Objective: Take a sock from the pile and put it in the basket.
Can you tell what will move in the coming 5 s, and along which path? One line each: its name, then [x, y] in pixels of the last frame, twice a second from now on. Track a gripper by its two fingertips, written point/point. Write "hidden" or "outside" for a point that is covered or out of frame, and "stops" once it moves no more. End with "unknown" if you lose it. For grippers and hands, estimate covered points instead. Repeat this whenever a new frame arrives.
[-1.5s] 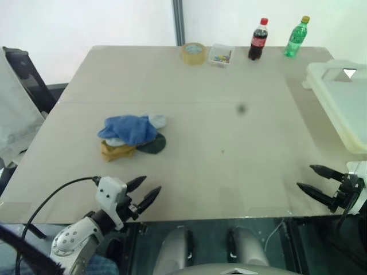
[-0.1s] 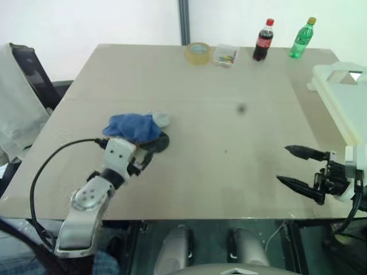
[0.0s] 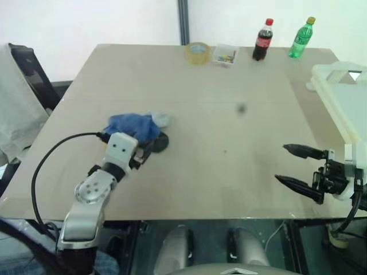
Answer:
blue sock: [132, 128] [135, 128] [138, 127] [153, 128] [213, 139] [215, 142] [215, 140] [214, 139] [218, 154] [227, 163] [228, 163]
left gripper: [136, 136]/[155, 142] [142, 136]/[156, 140] [148, 136]/[156, 139] [164, 135]/[169, 137] [228, 146]/[232, 150] [214, 159]/[222, 167] [202, 139]/[209, 145] [195, 129]/[199, 132] [196, 155]/[198, 157] [202, 163]/[206, 166] [162, 131]/[173, 139]
right gripper: [283, 146]/[275, 175] [283, 146]/[274, 175] [283, 147]/[274, 175] [283, 147]/[274, 175] [283, 148]/[274, 175] [275, 149]/[263, 170] [248, 148]/[242, 158] [232, 149]/[230, 151] [242, 157]/[240, 159] [245, 169]/[243, 171] [279, 155]/[268, 170]

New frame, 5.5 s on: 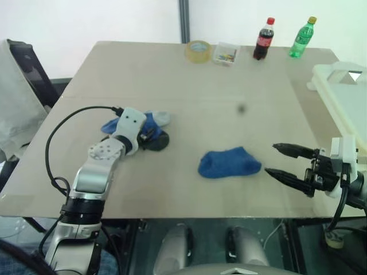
blue sock: [131, 128] [131, 125] [173, 121] [221, 126] [222, 127] [222, 127] [221, 127] [222, 127] [230, 127] [230, 130] [230, 132]
left gripper: [140, 123]/[155, 129] [144, 124]/[150, 127] [184, 120]/[189, 123] [231, 126]/[236, 129] [217, 121]/[225, 126] [197, 113]/[207, 121] [197, 116]/[200, 119] [198, 118]/[200, 120] [192, 123]/[196, 124] [204, 125]/[207, 127] [210, 123]/[213, 126]
right gripper: [272, 145]/[264, 169] [271, 144]/[263, 167] [267, 142]/[258, 164] [268, 139]/[257, 160] [257, 139]/[249, 153] [244, 137]/[239, 143] [240, 137]/[237, 140] [243, 137]/[240, 140] [252, 132]/[249, 135] [249, 135]/[246, 137] [247, 137]/[245, 139]

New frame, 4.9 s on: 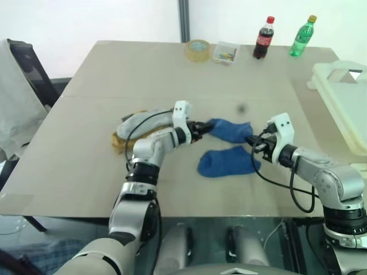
blue sock: [230, 131] [228, 133] [226, 136] [230, 150] [233, 160] [232, 161] [232, 161] [232, 161] [233, 162] [231, 159] [228, 155]
left gripper: [211, 123]/[214, 126] [207, 124]/[209, 126] [198, 129]/[201, 131] [202, 144]/[205, 146] [206, 156]/[209, 159] [206, 158]/[209, 160] [206, 159]/[209, 162] [207, 159]/[210, 162] [206, 160]/[209, 163] [204, 154]/[207, 156] [202, 146]/[204, 148]
right gripper: [247, 136]/[245, 139] [247, 137]/[245, 140] [251, 139]/[249, 142] [256, 150]/[254, 152] [259, 159]/[256, 162] [258, 159]/[256, 161] [257, 158]/[255, 160] [257, 152]/[253, 156] [257, 139]/[248, 147] [249, 141]/[240, 149] [238, 148]/[230, 155]

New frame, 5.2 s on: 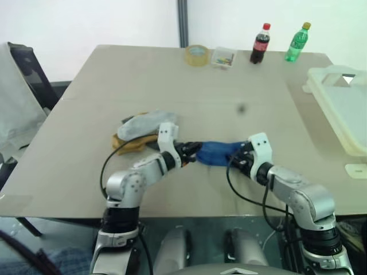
blue sock: [227, 155] [230, 155] [235, 154] [240, 154] [246, 155] [249, 157] [250, 157] [247, 156] [245, 154] [291, 126] [340, 95]
blue sock: [227, 153] [230, 153] [234, 152] [239, 152] [245, 153] [249, 155] [250, 156] [247, 154] [245, 153] [291, 125] [340, 93]
left gripper: [201, 143]/[203, 145] [213, 140]/[215, 142] [228, 135]/[230, 137] [241, 133]/[243, 134] [247, 135]/[250, 136] [254, 136]/[257, 138] [256, 141]/[259, 144] [254, 144]/[257, 146] [244, 148]/[249, 153] [241, 139]/[250, 151] [256, 126]/[265, 140]
right gripper: [234, 151]/[227, 157] [234, 151]/[227, 157] [235, 152]/[228, 158] [238, 153]/[232, 159] [256, 150]/[244, 159] [272, 149]/[254, 158] [265, 156]/[250, 161] [246, 154]/[242, 157] [247, 155]/[244, 158] outside outside

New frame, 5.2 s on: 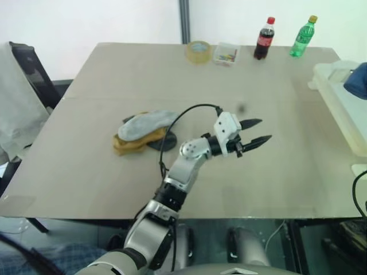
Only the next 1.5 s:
blue sock: [360, 82] [362, 105] [360, 114] [358, 113]
blue sock: [360, 81] [362, 104] [360, 113] [358, 112]
left gripper: [263, 120]/[272, 136] [258, 122]/[267, 137] [237, 139]/[245, 153] [204, 166]/[212, 179]

